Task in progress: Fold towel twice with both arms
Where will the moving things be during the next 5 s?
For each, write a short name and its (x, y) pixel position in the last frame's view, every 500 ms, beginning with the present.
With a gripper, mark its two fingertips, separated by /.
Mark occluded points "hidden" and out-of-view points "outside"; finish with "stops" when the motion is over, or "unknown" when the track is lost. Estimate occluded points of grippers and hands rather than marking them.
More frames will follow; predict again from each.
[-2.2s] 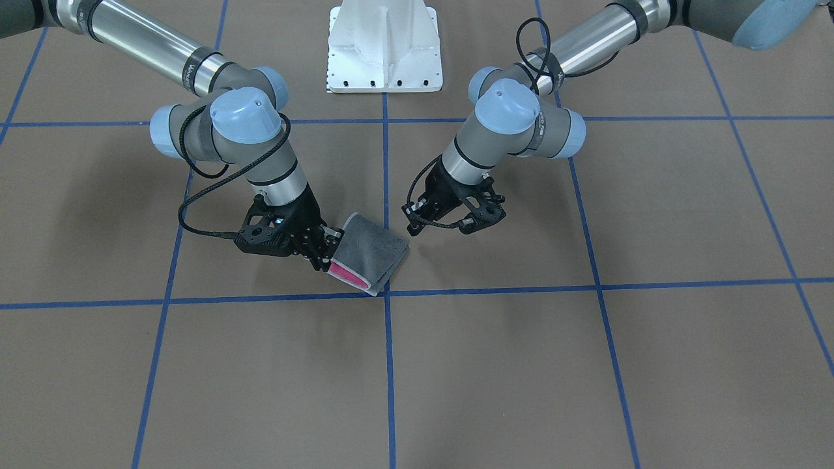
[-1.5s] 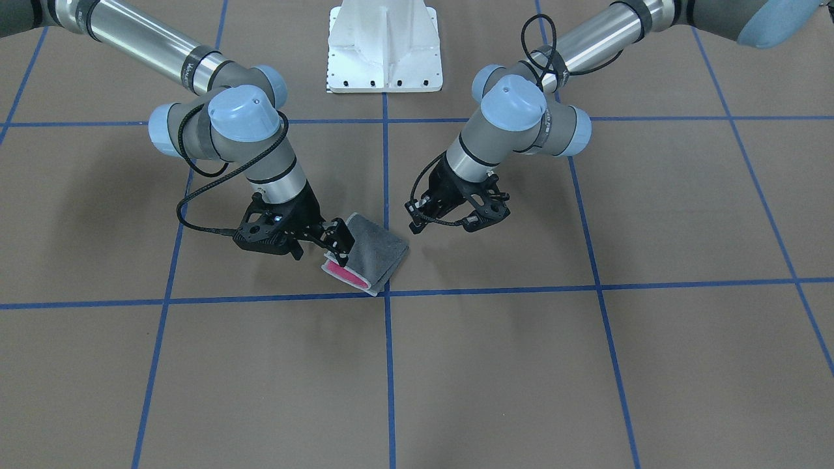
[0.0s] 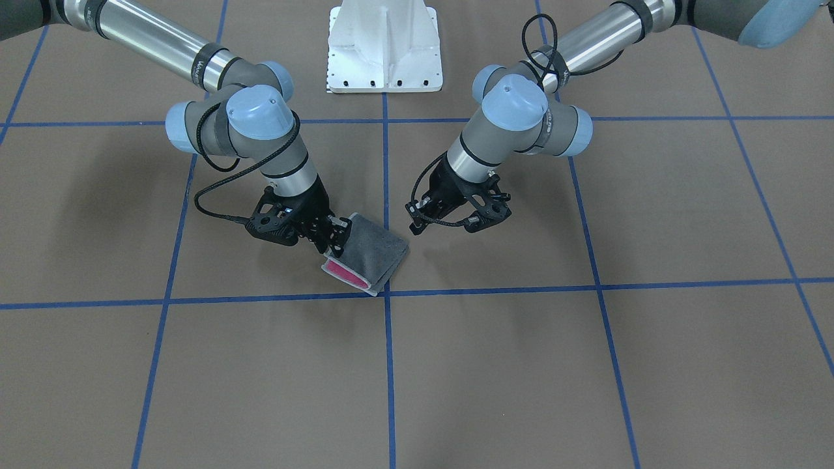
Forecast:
grey and pink towel: (366, 254) (366, 254) (366, 254) (366, 255) (363, 258) (361, 261) (360, 263) (358, 266) stops
robot's right gripper: (340, 255)/(324, 251) (335, 254)/(331, 253) (334, 254)/(333, 254) (334, 254)/(334, 254) (327, 261)/(327, 261) (325, 265)/(324, 265) (328, 266)/(328, 266) (327, 271)/(326, 271) (327, 284)/(326, 284) (321, 292)/(319, 291) (332, 297)/(306, 291)

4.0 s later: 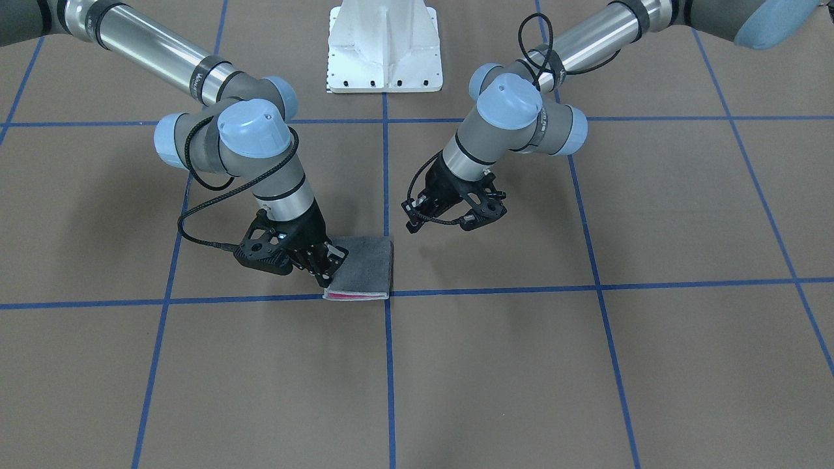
robot's left gripper: (409, 231)/(409, 231) (409, 231)/(409, 231) (409, 231)/(409, 231) (444, 244)/(444, 244) (548, 245)/(529, 250) (687, 235)/(646, 233) (810, 218)/(759, 210) outside/(795, 189) outside/(812, 167) outside/(816, 170) outside/(817, 174)
robot's right gripper: (326, 285)/(326, 285) (321, 292)/(319, 292) (332, 298)/(305, 291) (298, 288)/(256, 278) (200, 275)/(155, 269) (77, 270)/(25, 270) outside outside outside outside outside

